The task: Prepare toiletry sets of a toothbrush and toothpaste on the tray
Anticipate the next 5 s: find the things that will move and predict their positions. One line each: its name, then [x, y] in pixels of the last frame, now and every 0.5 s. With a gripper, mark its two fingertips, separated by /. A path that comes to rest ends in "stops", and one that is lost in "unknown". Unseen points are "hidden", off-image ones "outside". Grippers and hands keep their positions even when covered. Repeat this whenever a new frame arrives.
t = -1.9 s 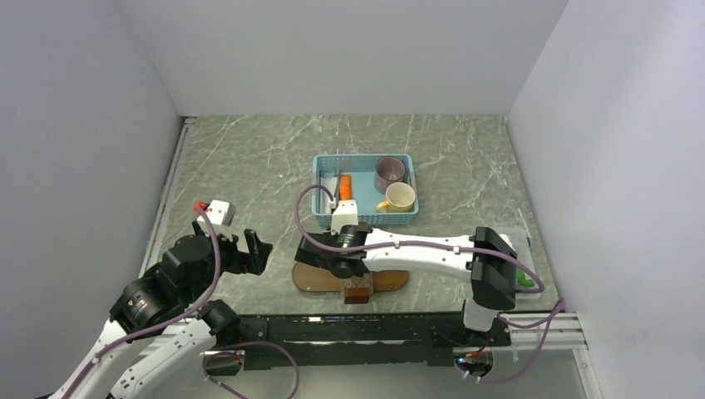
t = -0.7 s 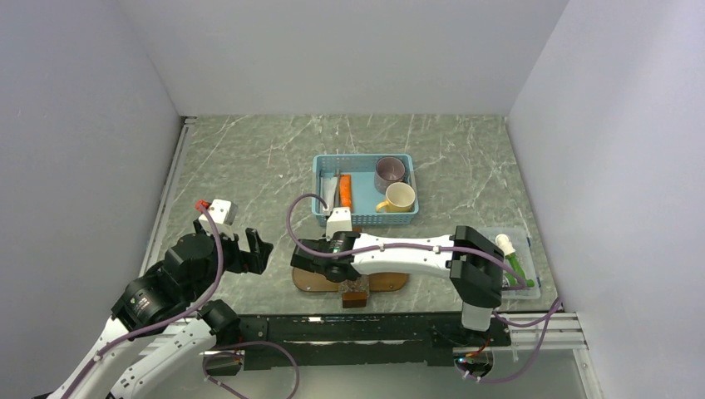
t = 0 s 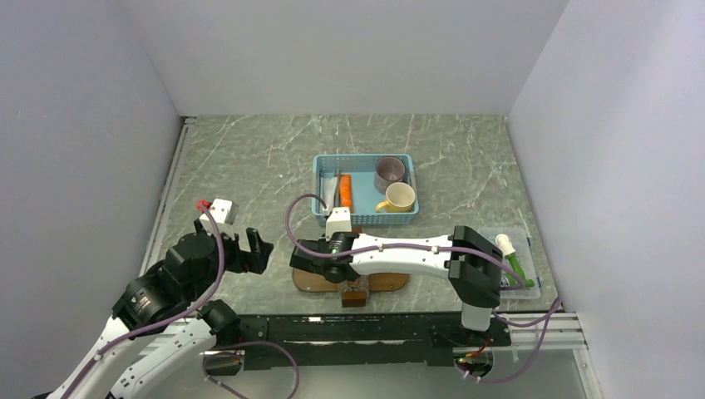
yellow mug: [399, 197] [399, 197] [399, 197] [399, 197] hidden [399, 197] [399, 197] [399, 197] [398, 197] [394, 195] [380, 183]
robot's right gripper: [339, 261]/[347, 260] [335, 260]/[351, 259] [333, 255]/[351, 253] [353, 231]/[371, 229] [383, 202]/[400, 201] [386, 201]/[404, 196] [389, 205]/[402, 199] [389, 206]/[400, 200] [389, 208]/[393, 205] [388, 203]/[389, 203] [382, 186]/[383, 186]

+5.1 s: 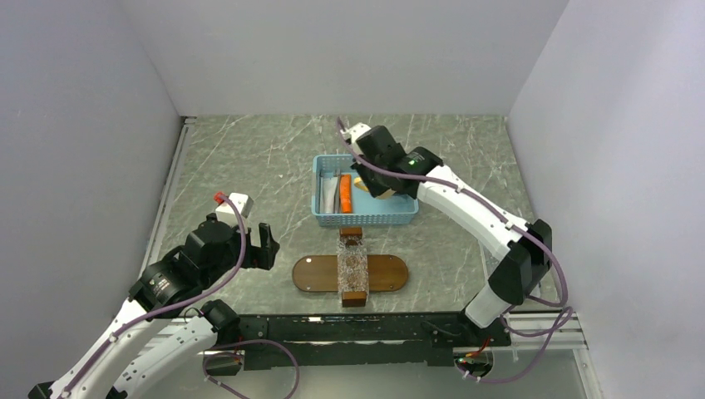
yellow mug: [377, 181] [337, 203] [319, 235] [312, 255] [311, 265] stops
robot's left gripper: [244, 238]/[277, 245] [232, 237]/[266, 239] [214, 239]/[250, 236] [207, 241]/[243, 236] [198, 245]/[234, 237] stops
robot's right gripper: [371, 186]/[371, 185] [333, 209]/[334, 208] [317, 241]/[317, 240] [306, 262]/[306, 262] [304, 271]/[304, 270] [303, 271]/[303, 271] [302, 274]/[303, 272] [298, 269]/[308, 258] [326, 224]/[339, 214] [367, 196]/[384, 188] [373, 184]/[389, 176]

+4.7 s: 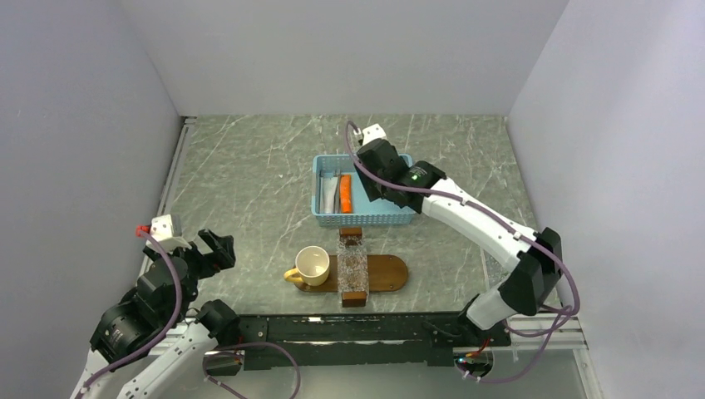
purple mug: hidden [390, 175] [390, 175] [390, 175] [390, 175] [388, 172] [385, 168] [386, 178] [392, 209] [395, 242] [395, 259]
robot's right gripper: [373, 187]/[390, 179] [376, 182]/[391, 173] [371, 169]/[384, 164] [372, 173]/[382, 170] [374, 175]/[378, 174] [375, 176]/[376, 175] [375, 171]/[376, 171] [374, 177]/[375, 176] [387, 215]/[388, 214] [384, 245]/[386, 244] [386, 262]/[387, 261]

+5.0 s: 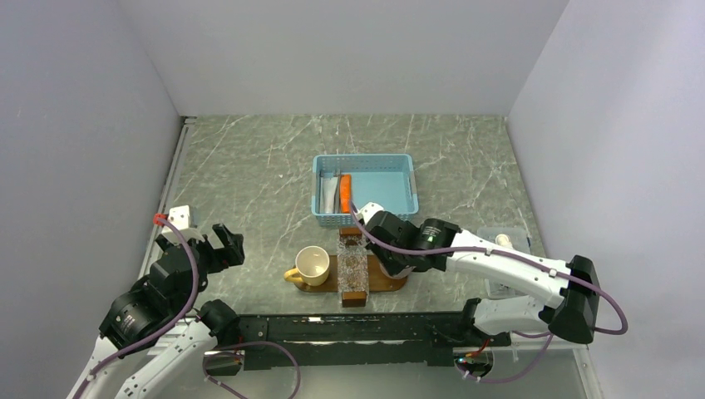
robot's left gripper: [204, 241]/[240, 235] [205, 241]/[240, 235] [205, 241]/[240, 235] [205, 241]/[241, 235] [206, 241]/[241, 235] [206, 241]/[241, 235] [206, 241]/[241, 235] [208, 240]/[243, 235] [215, 238]/[250, 236] [228, 236]/[263, 238] [243, 239]/[276, 246]
robot's right gripper: [385, 263]/[386, 262] [380, 266]/[381, 265] [379, 269]/[380, 268] [378, 271]/[379, 270] [377, 273]/[378, 271] [376, 273]/[385, 266] [368, 243]/[384, 231] [352, 210]/[371, 199] [344, 188]/[364, 181] [336, 184]/[355, 180] [335, 182]/[350, 180]

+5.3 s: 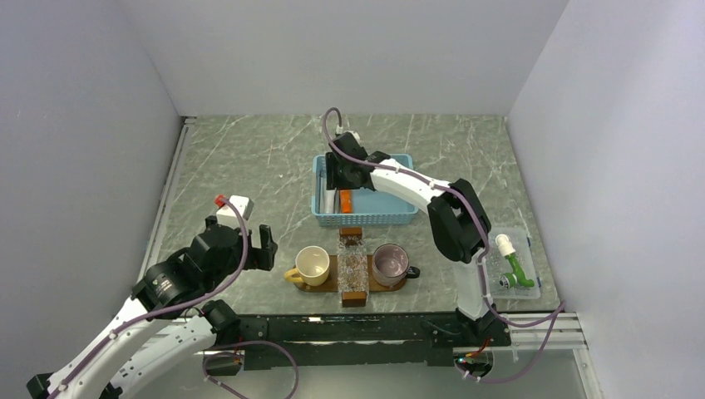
white toothpaste tube with red cap: [329, 194] [328, 194] [327, 194] [339, 194] [354, 194] [368, 194] [375, 194] stops
grey toothbrush: [337, 191] [337, 191] [335, 191] [346, 191] [360, 191] [374, 192] [385, 192] [390, 192] stops
robot's right gripper: [328, 186]/[342, 186] [324, 196]/[337, 197] [326, 197]/[331, 197] [332, 194]/[337, 195] [346, 181]/[352, 181] [369, 191]/[374, 190] [369, 190]/[384, 188] [368, 187]/[381, 185] [370, 194]/[383, 193] [369, 199]/[382, 199] [371, 199]/[378, 198]

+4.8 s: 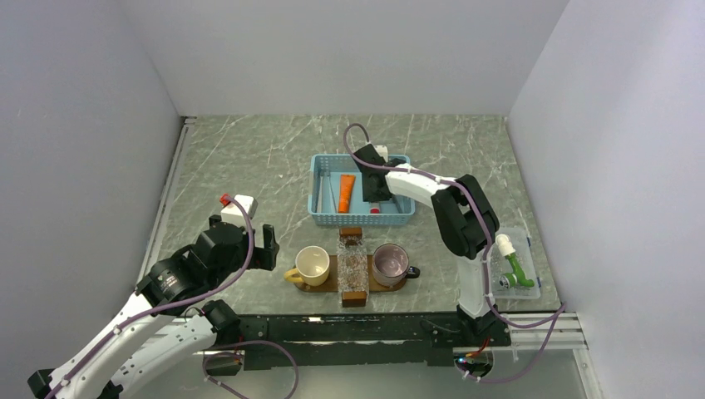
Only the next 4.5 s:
white toothpaste tube with red cap: [374, 194] [372, 186] [367, 169] [347, 203] [342, 242] [336, 263] [332, 272] [328, 269] stops
robot's left gripper: [244, 239]/[277, 246] [244, 239]/[277, 246] [245, 240]/[278, 247] [259, 235]/[291, 245] [280, 242]/[304, 255] [298, 252]/[314, 261] [309, 261]/[321, 265] [313, 265]/[321, 268] [315, 267]/[318, 268] [314, 267]/[314, 267]
robot's right gripper: [371, 199]/[378, 199] [372, 187]/[378, 187] [366, 168]/[373, 167] [343, 212]/[348, 206] [346, 254]/[348, 246] [341, 274]/[341, 265] [336, 282]/[336, 272] [331, 279]/[332, 269] [331, 279]/[332, 268] [332, 284]/[334, 261]

